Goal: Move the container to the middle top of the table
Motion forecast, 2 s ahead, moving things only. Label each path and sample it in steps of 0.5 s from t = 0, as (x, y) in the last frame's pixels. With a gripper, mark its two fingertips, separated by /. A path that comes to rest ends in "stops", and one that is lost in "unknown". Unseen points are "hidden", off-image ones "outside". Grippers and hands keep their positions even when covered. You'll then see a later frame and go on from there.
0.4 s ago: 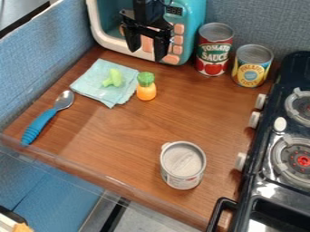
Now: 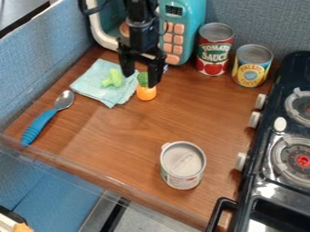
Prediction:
short silver can: (183, 165) (183, 165) (183, 165) (183, 165) (188, 156)
black robot gripper: (128, 76)/(152, 87) (108, 99)/(135, 112) (109, 153)/(139, 171) (131, 164)/(161, 184) (153, 165)/(183, 184)

